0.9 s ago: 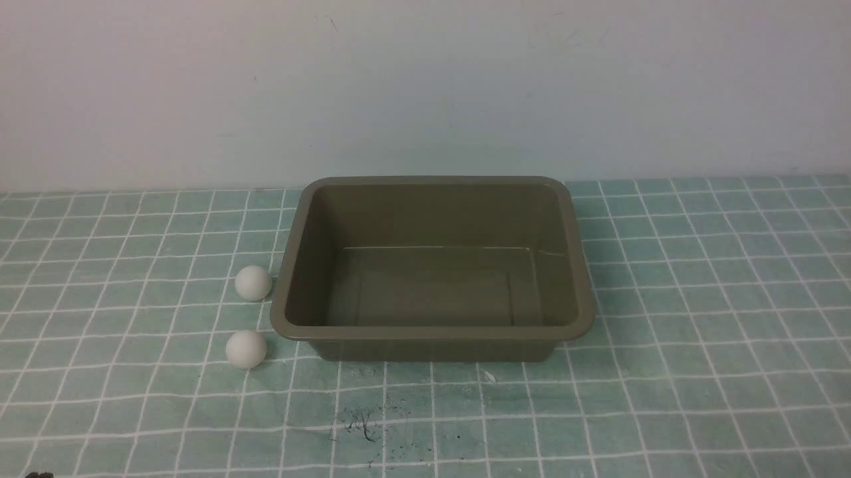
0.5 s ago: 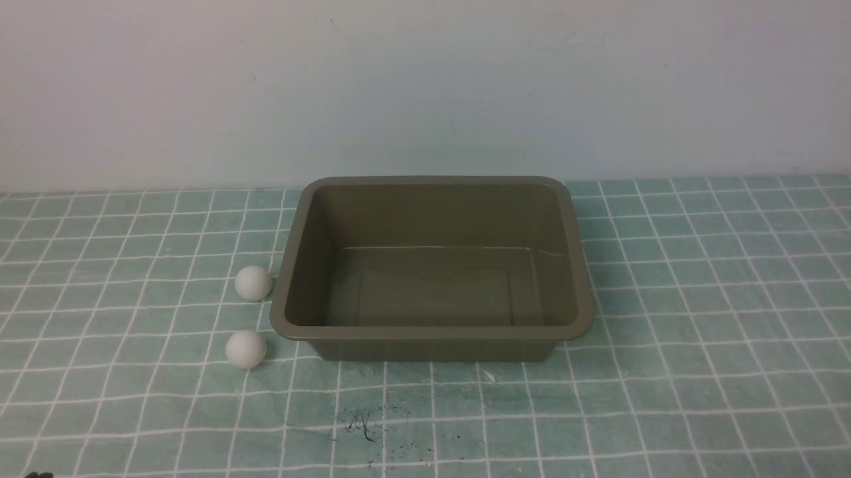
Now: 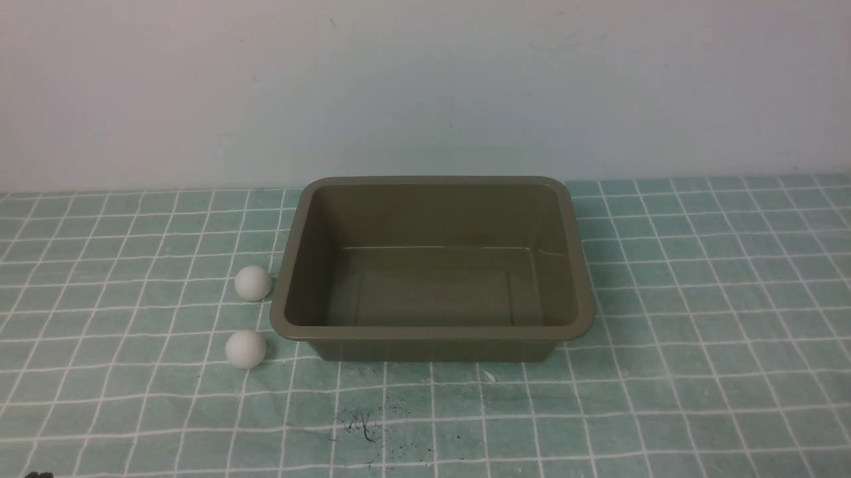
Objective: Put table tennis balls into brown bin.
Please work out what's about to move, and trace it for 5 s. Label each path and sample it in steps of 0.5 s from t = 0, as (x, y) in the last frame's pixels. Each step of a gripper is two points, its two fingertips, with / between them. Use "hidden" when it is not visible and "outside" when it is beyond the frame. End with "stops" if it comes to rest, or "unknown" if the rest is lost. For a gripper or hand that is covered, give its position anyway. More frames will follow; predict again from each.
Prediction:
white table tennis ball: (246, 349) (246, 349) (246, 349) (246, 349) (246, 349) (243, 350) (237, 351) (302, 332) (367, 313) (429, 295) (452, 312)
robot's left gripper: outside outside outside (92, 400)/(92, 400) (219, 318)/(220, 318) (225, 331)/(269, 338) (235, 337)/(265, 341) (321, 221)/(352, 228) (222, 196)/(257, 199) (226, 257)/(249, 259) (243, 282)/(273, 282)

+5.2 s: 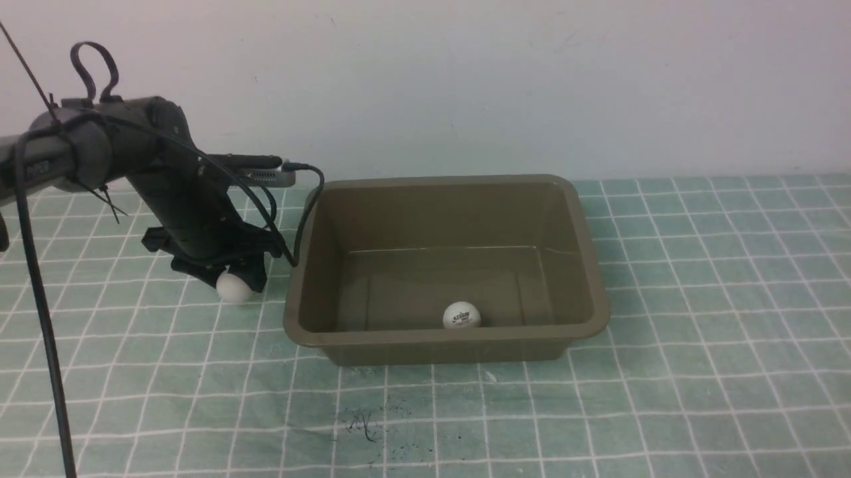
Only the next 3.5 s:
white table tennis ball: (461, 319) (457, 312) (441, 298) stops
white table tennis ball: (235, 284) (350, 210) (383, 289) (400, 310) (414, 316) (422, 320) stops
robot's left gripper: (231, 284)/(261, 286) (348, 205)/(377, 212) (299, 156)/(307, 159) (209, 184)/(209, 184) outside outside outside outside

